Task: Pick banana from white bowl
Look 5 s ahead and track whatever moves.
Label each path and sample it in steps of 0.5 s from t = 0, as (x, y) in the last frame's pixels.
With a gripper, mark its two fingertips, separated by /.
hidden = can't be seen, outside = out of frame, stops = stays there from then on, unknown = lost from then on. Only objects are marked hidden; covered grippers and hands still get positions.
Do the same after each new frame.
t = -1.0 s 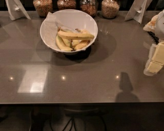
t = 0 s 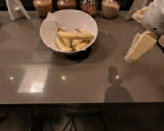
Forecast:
robot gripper: (128, 60)/(133, 17) (108, 53)/(115, 11) (89, 48)/(96, 9) (82, 47)/(88, 10) (80, 48)/(83, 10) (79, 46)/(81, 15) (79, 42)/(80, 26) (79, 43)/(79, 29) (79, 43)/(79, 32) (78, 42)/(79, 32) (78, 40)/(78, 31)

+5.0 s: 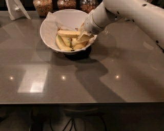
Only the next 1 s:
yellow banana: (76, 35) (77, 31) (79, 27)
robot gripper: (78, 40)/(78, 31) (80, 37)/(81, 28) (82, 34)/(84, 24)

